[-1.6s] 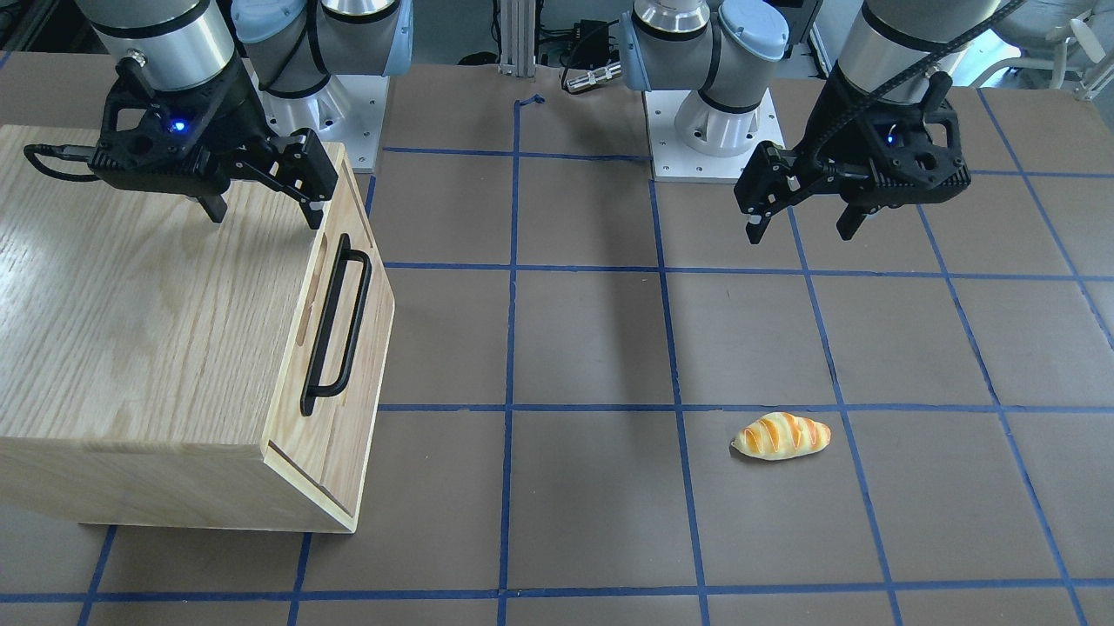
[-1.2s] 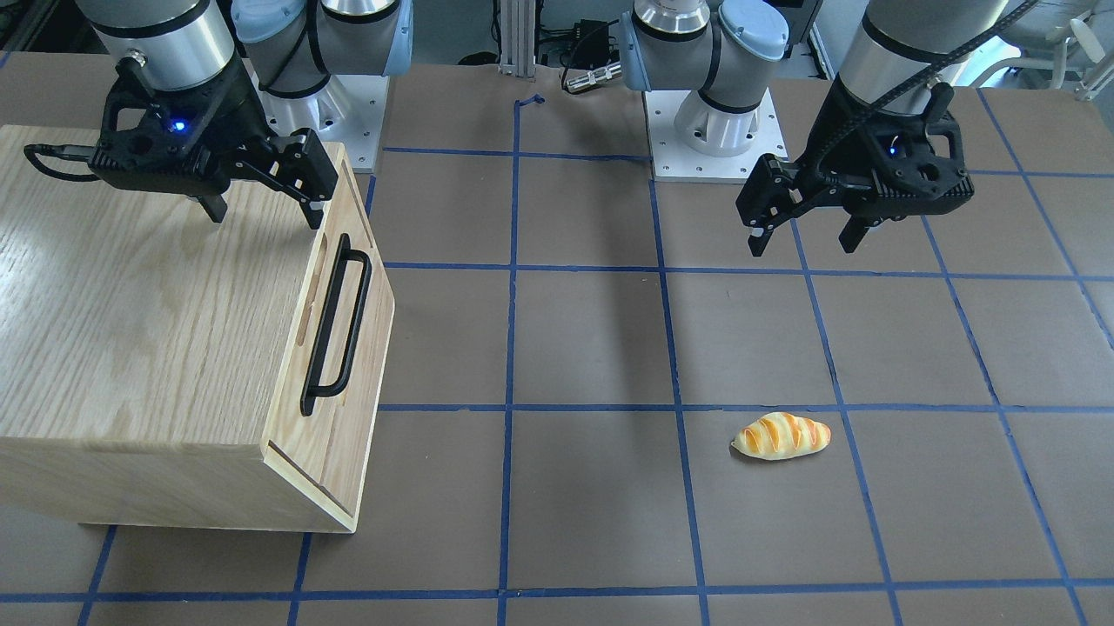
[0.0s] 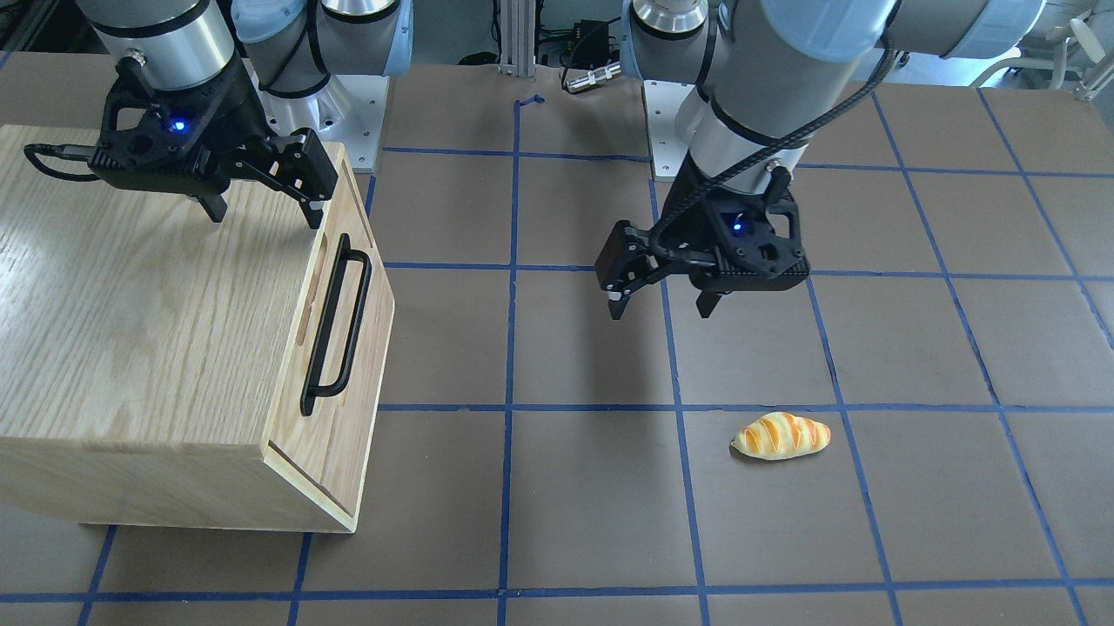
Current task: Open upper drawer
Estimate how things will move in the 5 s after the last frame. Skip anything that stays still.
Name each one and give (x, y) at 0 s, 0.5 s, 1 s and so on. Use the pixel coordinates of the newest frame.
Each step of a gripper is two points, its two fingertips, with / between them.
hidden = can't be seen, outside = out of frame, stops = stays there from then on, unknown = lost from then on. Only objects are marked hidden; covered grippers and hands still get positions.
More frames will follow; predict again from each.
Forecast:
robot's left gripper: (702, 311)/(621, 312) (584, 324)/(502, 324) (495, 327)/(413, 321) (448, 327)/(365, 319) (425, 325)/(343, 319) (418, 326)/(337, 320) (419, 329)/(338, 324) (419, 330)/(339, 327) (422, 334)/(342, 331) (429, 337)/(349, 334) (440, 341)/(359, 340)

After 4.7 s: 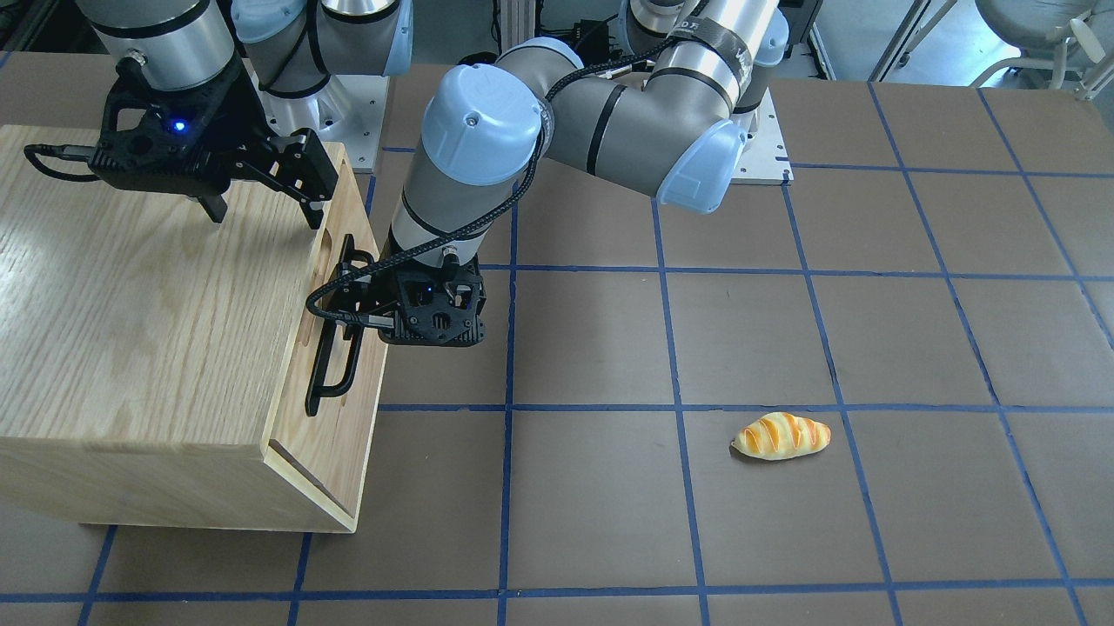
wooden upper drawer with black handle: (219, 325) (238, 326) (256, 326) (277, 327) (303, 328) (332, 329) (353, 329) (373, 330) (386, 330) stops
robot's left gripper: (431, 337)/(351, 335) (442, 342)/(362, 341) (462, 347)/(382, 347) (488, 358)/(408, 359) (513, 369)/(433, 371) (538, 377)/(460, 380) (565, 383)/(487, 387) (588, 389)/(510, 394) (602, 385)/(523, 390) (660, 351)/(577, 352) (786, 319)/(700, 323)

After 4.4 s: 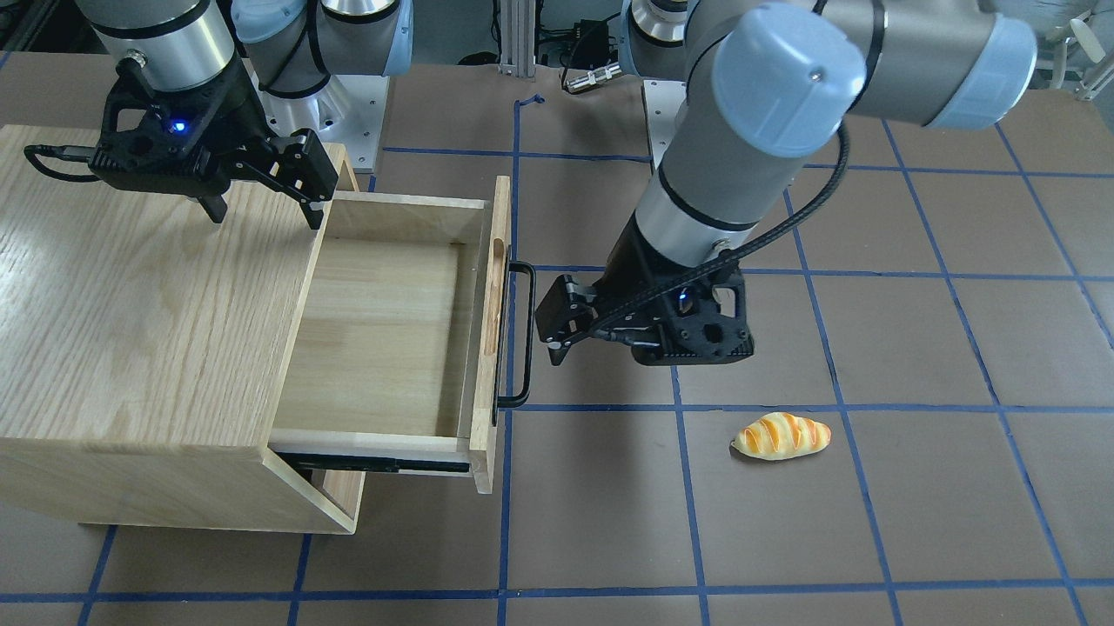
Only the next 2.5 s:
robot's left gripper: (637, 357)/(555, 360) (768, 325)/(683, 327) (841, 302)/(755, 311) (827, 278)/(744, 283) (833, 248)/(748, 252) (829, 241)/(745, 244)

